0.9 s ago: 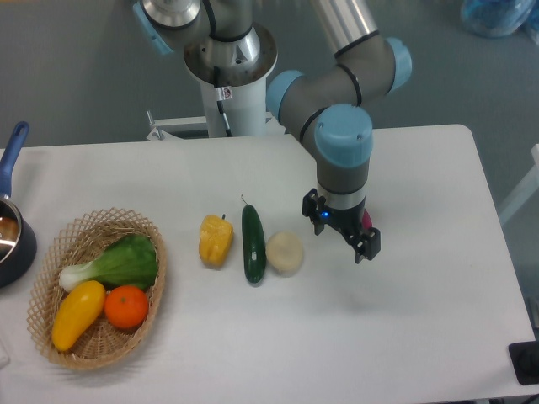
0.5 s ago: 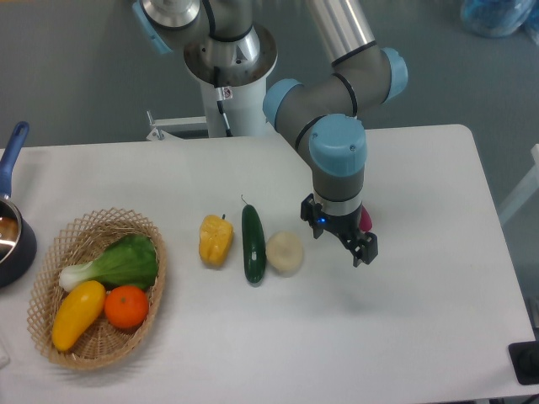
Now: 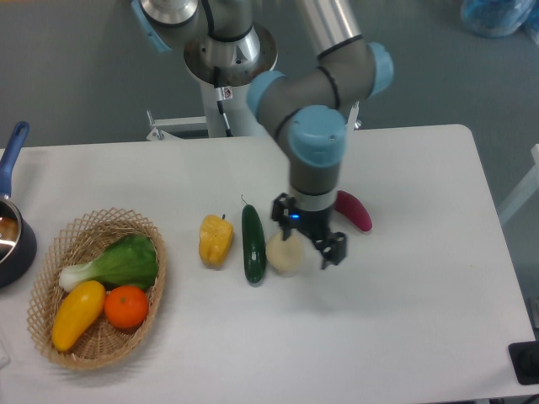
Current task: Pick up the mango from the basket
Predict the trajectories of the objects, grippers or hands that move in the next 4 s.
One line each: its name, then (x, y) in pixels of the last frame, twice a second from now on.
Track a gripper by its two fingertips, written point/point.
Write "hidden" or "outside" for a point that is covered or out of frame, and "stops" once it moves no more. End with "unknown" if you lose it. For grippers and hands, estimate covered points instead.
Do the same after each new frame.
yellow mango: (78, 315) (78, 315) (78, 315) (78, 315) (78, 315) (82, 316) (76, 314) (118, 302) (178, 289)
gripper: (339, 258)/(300, 234) (225, 273)/(188, 249) (119, 301)/(77, 277) (99, 322)/(55, 301) (111, 332)/(68, 313) (118, 330)/(74, 315) (96, 328)/(91, 326) (89, 322)/(80, 319) (260, 273)/(252, 271)

